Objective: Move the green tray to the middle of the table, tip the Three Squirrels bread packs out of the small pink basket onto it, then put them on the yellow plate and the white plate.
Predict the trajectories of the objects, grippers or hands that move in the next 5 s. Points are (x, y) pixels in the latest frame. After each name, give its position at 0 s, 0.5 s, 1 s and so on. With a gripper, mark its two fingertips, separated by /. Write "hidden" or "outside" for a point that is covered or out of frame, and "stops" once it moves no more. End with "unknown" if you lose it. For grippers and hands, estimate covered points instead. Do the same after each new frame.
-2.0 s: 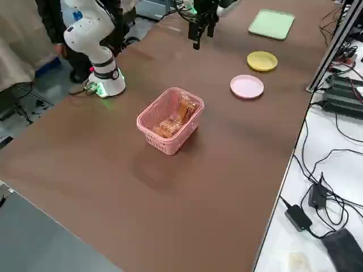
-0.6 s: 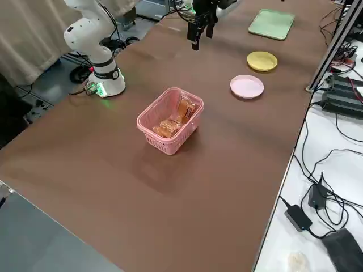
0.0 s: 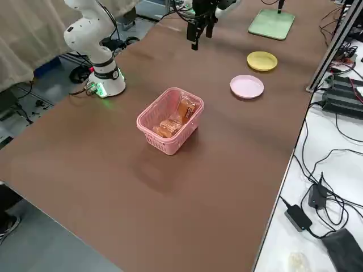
green tray: (272, 24) (271, 24) (271, 24) (270, 24) (257, 27) (244, 29) (231, 39) (218, 50) (213, 57) (213, 61) (213, 61)
robot's left gripper: (279, 12)/(281, 7) (279, 13)/(280, 10) (280, 12)/(280, 12) (277, 12)/(277, 11) (264, 10)/(264, 10) (258, 17)/(258, 17) (248, 28)/(248, 28) (232, 38)/(232, 38) (230, 42)/(230, 42) (230, 43)/(230, 42) (242, 37)/(245, 34)
robot's right gripper: (195, 49)/(208, 38) (195, 49)/(207, 38) (194, 49)/(207, 38) (194, 49)/(207, 38) (194, 49)/(207, 38) (194, 49)/(207, 38) (194, 49)/(207, 38) (194, 49)/(207, 38) (194, 49)/(206, 38) (192, 54)/(204, 43) (191, 64)/(202, 53)

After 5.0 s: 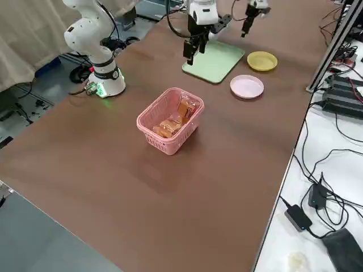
robot's left gripper: (242, 37)/(245, 34) outside outside outside outside outside outside outside stops
robot's right gripper: (191, 64)/(202, 53) (186, 76)/(195, 65) (186, 83)/(196, 73) (187, 92)/(196, 82) (189, 95)/(197, 84) (189, 96)/(198, 86) (188, 99)/(196, 89) (182, 106)/(192, 95) (183, 106)/(192, 95) (184, 106)/(194, 95) (187, 104)/(196, 93)

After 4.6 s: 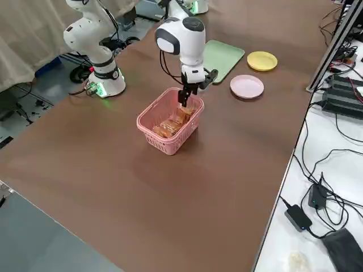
robot's right gripper: (185, 106)/(195, 95) (187, 103)/(197, 92) (191, 97)/(199, 86) (190, 96)/(197, 85) (188, 97)/(196, 86) (185, 101)/(194, 90) (185, 102)/(194, 91) (186, 103)/(193, 95) (187, 103)/(194, 95) (188, 98)/(194, 90) (182, 95)/(188, 87)

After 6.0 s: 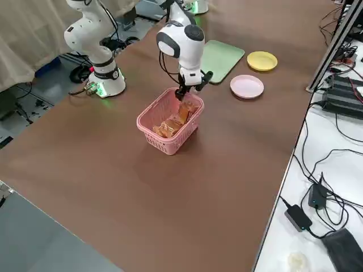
small pink basket: (170, 120) (172, 120) (174, 119) (188, 96) (204, 67) (215, 47) (219, 41) (223, 34) (226, 31) (225, 34) (225, 36)
wrapped bread pack: (162, 132) (164, 132) (166, 133) (180, 110) (197, 82) (209, 63) (214, 57) (218, 51) (220, 50) (216, 59) (212, 67)
wrapped bread pack: (171, 126) (173, 126) (176, 126) (189, 104) (205, 75) (216, 56) (220, 50) (224, 43) (226, 41) (225, 44) (225, 48)
wrapped bread pack: (186, 112) (188, 110) (191, 109) (203, 85) (218, 56) (228, 37) (230, 33) (232, 29) (233, 27) (232, 30) (231, 32)
robot's right gripper: (182, 100)/(187, 93) (183, 100)/(185, 99) (185, 99)/(186, 98) (194, 83)/(195, 82) (212, 48)/(213, 47) (224, 18)/(225, 17) (228, 13)/(229, 12) (229, 7)/(229, 6) (229, 9)/(230, 8) (230, 9)/(231, 8) (227, 11)/(227, 10)

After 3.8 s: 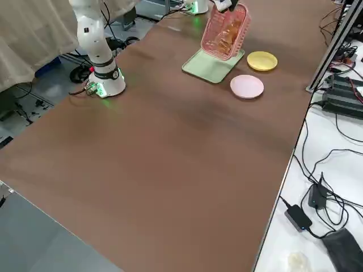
wrapped bread pack: (221, 47) (217, 55) (214, 64) (211, 69) stops
wrapped bread pack: (226, 40) (225, 43) (225, 46) (224, 47) (224, 46) (223, 44) (222, 45) (222, 47) (222, 47) (222, 46) (220, 50)
wrapped bread pack: (234, 26) (233, 29) (231, 31) (230, 32) (229, 31) (227, 29) (226, 30) (224, 33) (224, 34) (224, 33) (225, 37)
robot's right gripper: (229, 7)/(230, 5) (230, 9)/(231, 8) (229, 10)/(229, 9) (226, 10)/(226, 8) (223, 7)/(223, 6) (222, 4)/(222, 3) (220, 9)/(220, 8) (218, 12)/(218, 10) stops

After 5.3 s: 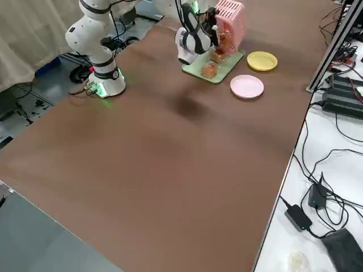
small pink basket: (228, 27) (227, 29) (226, 31) (226, 32) (228, 30) (229, 28) (231, 26) (233, 23) (236, 20) stops
wrapped bread pack: (226, 40) (225, 42) (224, 44) (223, 45) (225, 45) (226, 44) (227, 46) (227, 48) (226, 50) stops
robot's right gripper: (217, 11)/(217, 10) (219, 14)/(219, 13) (216, 19)/(216, 18) (213, 20)/(213, 20) (215, 18)/(215, 17) (216, 15)/(216, 14) (218, 13)/(218, 12) (220, 10)/(220, 10) (223, 8)/(223, 7) stops

